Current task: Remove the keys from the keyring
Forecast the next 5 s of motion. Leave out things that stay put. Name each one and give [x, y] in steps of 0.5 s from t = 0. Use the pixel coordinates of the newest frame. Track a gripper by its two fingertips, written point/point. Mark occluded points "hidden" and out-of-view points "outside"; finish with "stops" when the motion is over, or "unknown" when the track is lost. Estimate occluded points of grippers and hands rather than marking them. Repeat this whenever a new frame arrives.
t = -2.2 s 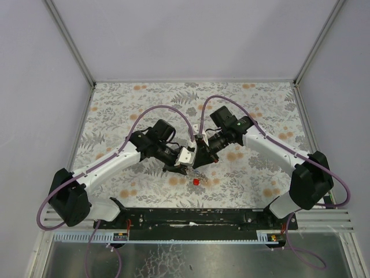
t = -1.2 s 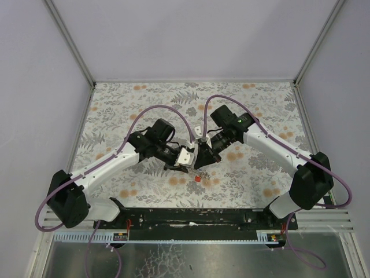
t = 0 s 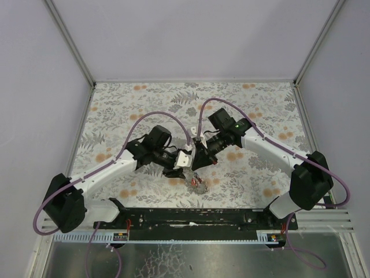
large metal keyring: [195, 180] [192, 175] [190, 180] [192, 180] [194, 178] [192, 177] [189, 176] [189, 174] [191, 173] [191, 172] [190, 169]
key with blue tag: [195, 174] [194, 173] [194, 174] [195, 174] [196, 173] [194, 174] [192, 174] [193, 172] [195, 171] [195, 168] [194, 166]
key with red tag: [194, 182] [192, 179] [190, 182] [191, 183] [193, 180] [190, 180] [186, 181] [188, 180] [189, 179] [190, 177] [190, 175]
key with red tag: [197, 183] [195, 180] [191, 184] [192, 184] [196, 182] [192, 182] [189, 182] [189, 181] [191, 180] [192, 179] [192, 177]
robot's left gripper: [189, 169]/[186, 177] [182, 164]/[183, 170] [189, 168]/[191, 173] [191, 168]/[192, 172] [192, 167]/[193, 169] [193, 169]/[193, 169] [190, 169]/[190, 170] [191, 163]/[191, 164] [188, 164]/[189, 164] [190, 163]/[190, 164] [188, 159]/[188, 160]
robot's right gripper: [192, 169]/[192, 169] [192, 167]/[192, 167] [192, 167]/[192, 167] [192, 167]/[192, 167] [192, 167]/[192, 167] [192, 167]/[192, 167] [198, 156]/[195, 150] [201, 157]/[196, 149] [197, 162]/[193, 154] [194, 163]/[190, 156] [198, 169]/[193, 159]

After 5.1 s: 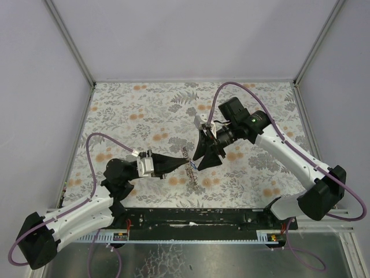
large metal keyring: [190, 169] [189, 167] [186, 166] [185, 164] [185, 161] [186, 160] [187, 159] [189, 156] [190, 152] stops
key with blue tag: [194, 165] [192, 162] [191, 160] [191, 158] [191, 156] [191, 155] [189, 154] [187, 152] stops
key with red tag: [190, 174] [190, 173] [188, 173] [186, 170] [185, 168] [185, 166] [185, 165] [186, 163] [186, 159] stops
key with red tag: [193, 177] [192, 175] [190, 174] [189, 172] [188, 169] [188, 167] [187, 166] [188, 163] [189, 160] stops
robot's left gripper: [189, 160]/[189, 160] [189, 159]/[189, 160] [188, 158]/[188, 158] [185, 156]/[185, 157] [184, 152]/[184, 153] [185, 150]/[185, 150] [188, 151]/[188, 152] [189, 148]/[189, 148] [188, 142]/[188, 142] stops
robot's right gripper: [198, 169]/[193, 160] [194, 169]/[190, 161] [192, 163]/[191, 162] [193, 157]/[193, 157] [195, 156]/[195, 156] [194, 153]/[194, 153] [192, 155]/[192, 155] [191, 154]/[191, 154] [185, 156]/[184, 151] [192, 146]/[190, 139] [198, 139]/[197, 133]

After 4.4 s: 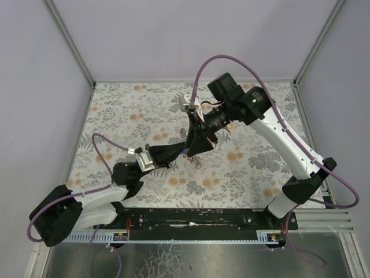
key with blue tag: [184, 152] [185, 151] [186, 150] [186, 150] [185, 149] [185, 149] [185, 149] [185, 150] [185, 150] [186, 149] [184, 141]
robot's left gripper: [187, 141]/[187, 142] [185, 142]/[186, 143] [186, 143]/[186, 143] [186, 143]/[186, 143] [186, 143]/[186, 143] [187, 143]/[187, 143] [187, 143]/[187, 143] [186, 143]/[187, 144] [183, 143]/[184, 145] [168, 139]/[174, 150] [179, 130]/[181, 132]
robot's right gripper: [188, 154]/[185, 147] [199, 139]/[199, 133] [191, 142]/[189, 136] [189, 146]/[187, 142] [189, 146]/[187, 142] [189, 146]/[187, 141] [188, 146]/[186, 142] [187, 144]/[187, 144] [187, 144]/[187, 144] [187, 143]/[187, 143] [187, 136]/[187, 136]

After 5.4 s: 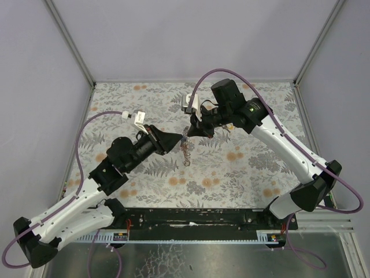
large metal keyring: [186, 147] [187, 146] [188, 145] [187, 145] [188, 145] [189, 145] [188, 145] [189, 144] [192, 146] [194, 149] [192, 150]
key with red tag: [184, 148] [185, 148] [186, 147] [186, 147] [185, 147] [186, 147] [185, 147] [186, 149] [187, 152] [190, 156] [188, 156]
robot's left gripper: [180, 135]/[182, 135] [185, 135]/[189, 135] [187, 135]/[190, 135] [183, 134]/[187, 134] [180, 131]/[186, 132] [183, 131]/[187, 132] [181, 134]/[186, 134] [184, 134]/[185, 134] [182, 137]/[183, 137] [185, 140]/[185, 140] [187, 143]/[187, 143]

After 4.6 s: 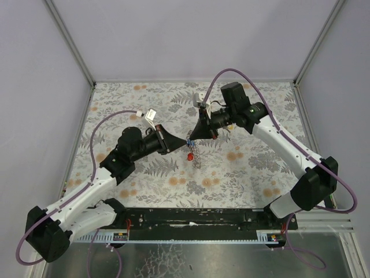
large metal keyring: [194, 149] [191, 150] [191, 153] [198, 160] stops
key with blue tag: [190, 142] [189, 144] [193, 149] [213, 159] [213, 160] [213, 160] [213, 160] [211, 160] [209, 164] stops
key with red tag: [190, 156] [187, 155] [190, 158] [212, 171] [218, 172] [218, 172] [218, 172] [218, 172] [216, 173] stops
key with red tag: [191, 156] [189, 156] [195, 158] [223, 164] [223, 161] [223, 161] [223, 161] hidden hidden hidden hidden
robot's left gripper: [186, 142]/[187, 141] [185, 143]/[186, 143] [180, 137]/[181, 137] [180, 140]/[180, 140] [187, 159]/[191, 160] [198, 163]/[205, 166] [182, 152]/[194, 154] [177, 151]/[187, 154] [173, 156]/[183, 159] [174, 157]/[183, 160] [185, 174]/[190, 175]
robot's right gripper: [190, 138]/[190, 138] [191, 140]/[191, 140] [191, 141]/[191, 139] [194, 140]/[194, 139] [210, 148]/[211, 143] [222, 146]/[224, 141] [217, 162]/[218, 152] [219, 171]/[220, 162] [216, 173]/[217, 166] [214, 173]/[216, 168] [212, 175]/[216, 169]

